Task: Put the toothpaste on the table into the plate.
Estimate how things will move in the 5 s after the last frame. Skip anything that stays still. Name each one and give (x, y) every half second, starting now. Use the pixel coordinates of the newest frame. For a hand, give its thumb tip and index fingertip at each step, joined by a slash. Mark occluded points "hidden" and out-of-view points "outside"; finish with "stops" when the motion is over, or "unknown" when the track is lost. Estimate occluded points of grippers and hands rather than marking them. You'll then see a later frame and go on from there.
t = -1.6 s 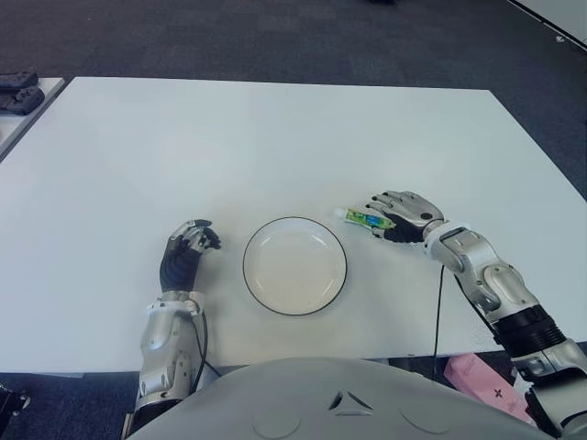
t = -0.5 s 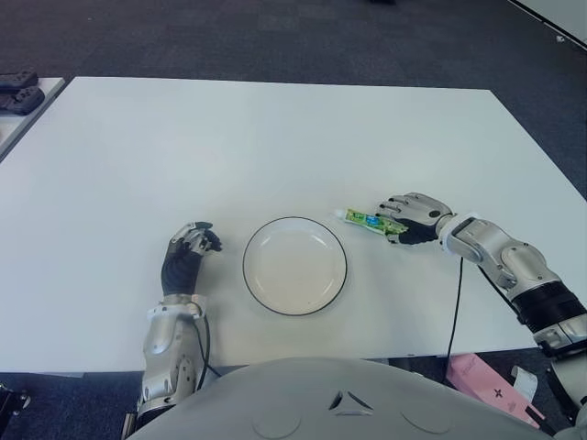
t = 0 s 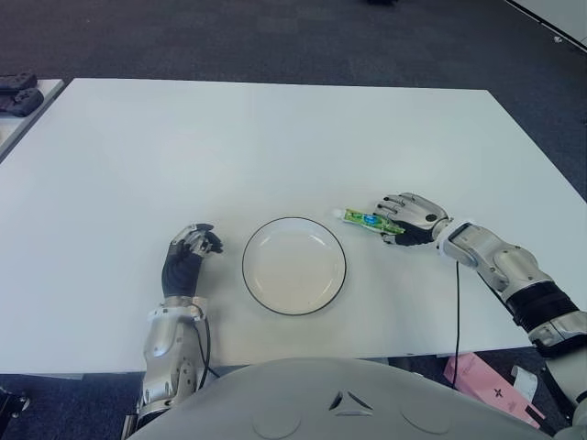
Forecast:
green toothpaste tube: (369, 221) (368, 215) (368, 210) (368, 204) (373, 217) (374, 220) (374, 220) (374, 220) (368, 221) stops
right robot hand: (383, 238)/(373, 214) (379, 230)/(371, 208) (375, 222)/(368, 203) (371, 214)/(365, 197) (377, 211)/(370, 205) (378, 211)/(370, 208) (378, 211)/(370, 210) (378, 212)/(370, 211) (370, 218)/(362, 205) (369, 227)/(360, 203) (369, 228)/(359, 203)

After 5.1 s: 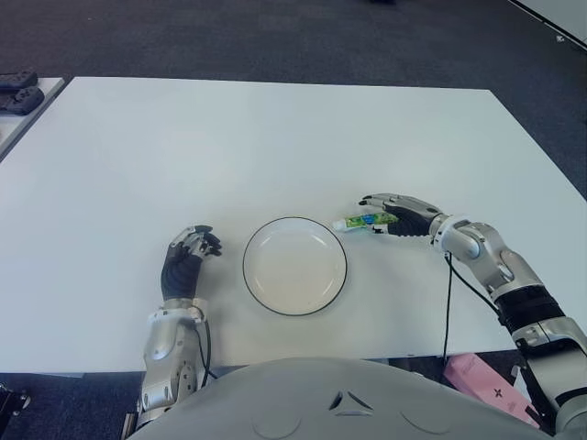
green toothpaste tube: (366, 222) (365, 222) (364, 222) (363, 222) (362, 222) (366, 218) (372, 211) (377, 203) (380, 201) (384, 194) (388, 186)
right robot hand: (369, 228)/(359, 203) (368, 231)/(358, 208) (367, 235)/(357, 212) (362, 234)/(352, 211) (359, 232)/(349, 209) (360, 229)/(347, 205) (360, 222)/(347, 203) (364, 211)/(353, 202) (370, 206)/(359, 201) (372, 199)/(361, 192) (374, 191)/(363, 183)

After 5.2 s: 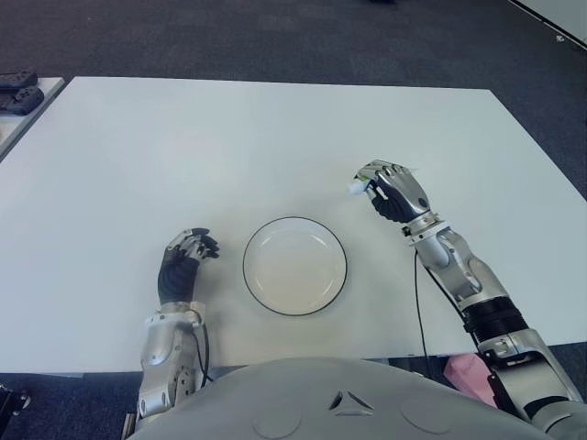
green toothpaste tube: (382, 179) (358, 181) (335, 192) (313, 215) (293, 273) stops
right robot hand: (369, 185)/(355, 178) (349, 187)/(332, 181) (330, 198)/(311, 193) (314, 215)/(293, 212) (306, 238)/(288, 237) (306, 258)/(291, 255) (306, 269)/(286, 243) (308, 275)/(285, 231) (307, 251)/(299, 189) (321, 225)/(323, 190) (325, 224)/(335, 195)

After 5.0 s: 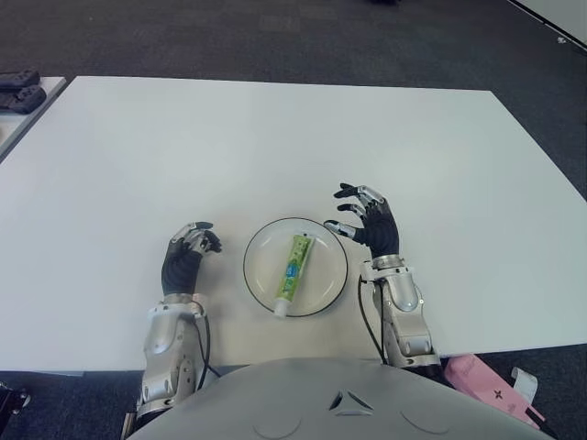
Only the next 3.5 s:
right robot hand: (325, 224)/(335, 195) (329, 221)/(342, 202) (351, 214)/(357, 212) (370, 221)/(362, 220) (371, 223)/(364, 223) (371, 225)/(364, 225) (368, 225)/(360, 225) (365, 225)/(357, 225)

